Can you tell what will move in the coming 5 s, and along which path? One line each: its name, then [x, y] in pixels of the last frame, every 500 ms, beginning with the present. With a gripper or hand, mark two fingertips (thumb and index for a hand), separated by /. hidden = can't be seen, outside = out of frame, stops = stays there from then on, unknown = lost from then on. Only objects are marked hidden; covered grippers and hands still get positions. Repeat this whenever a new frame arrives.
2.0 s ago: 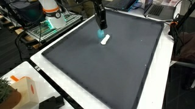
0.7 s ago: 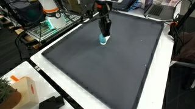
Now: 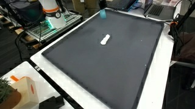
human hand: outside outside [106, 4]/[107, 7] [101, 7]/[97, 11] outside outside outside outside outside outside outside
gripper: [102, 4]/outside [103, 5]/[102, 1] [99, 4]/outside outside [94, 7]/outside [92, 22]/[95, 15] [97, 20]/[97, 11] [94, 24]/[95, 14] [92, 18]/[99, 12] [94, 16]/[102, 11] [98, 20]/[105, 14]

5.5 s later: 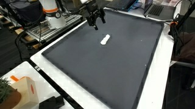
gripper: [98, 30]/[104, 23] [100, 31]/[106, 24] [98, 33]/[105, 27] [98, 34]/[104, 27] [99, 31]/[106, 25] [101, 29]/[108, 22] [100, 31]/[107, 25] [99, 34]/[105, 28] [94, 35]/[100, 30] [98, 30]/[103, 24] [97, 30]/[103, 23]

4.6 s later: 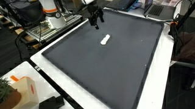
gripper: [98, 29]/[103, 22] [97, 30]/[103, 24] [90, 33]/[100, 28] [88, 30]/[97, 26] [88, 27]/[95, 23] [89, 24]/[96, 20] [88, 23]/[96, 18] [87, 21]/[97, 18] [88, 20]/[97, 17] [87, 20]/[94, 17] [90, 18]/[96, 15]

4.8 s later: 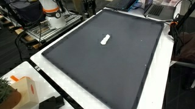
gripper: [89, 18]/[95, 15] [91, 18]/[97, 15] [88, 23]/[92, 19] [87, 24]/[88, 21] [87, 23]/[88, 21] [86, 24]/[89, 21] [82, 29]/[89, 25] [92, 24]/[99, 19] [93, 21]/[100, 16] [94, 23]/[102, 18] [97, 27]/[105, 22]

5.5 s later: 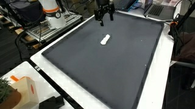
gripper: [103, 26]/[112, 21] [101, 19]/[112, 14] [102, 20]/[113, 14] [103, 22]/[114, 18] [104, 28]/[114, 23] [105, 29]/[115, 24] [103, 37]/[112, 32] [101, 39]/[111, 34] [100, 40]/[110, 35] [103, 34]/[113, 29] [104, 8]/[112, 3]

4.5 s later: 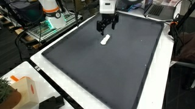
gripper: [102, 36]/[112, 30] [104, 9]/[113, 4] [94, 5]/[103, 2] [99, 9]/[107, 4] [94, 13]/[100, 9] [92, 13]/[99, 9] [98, 9]/[104, 4] outside outside outside outside

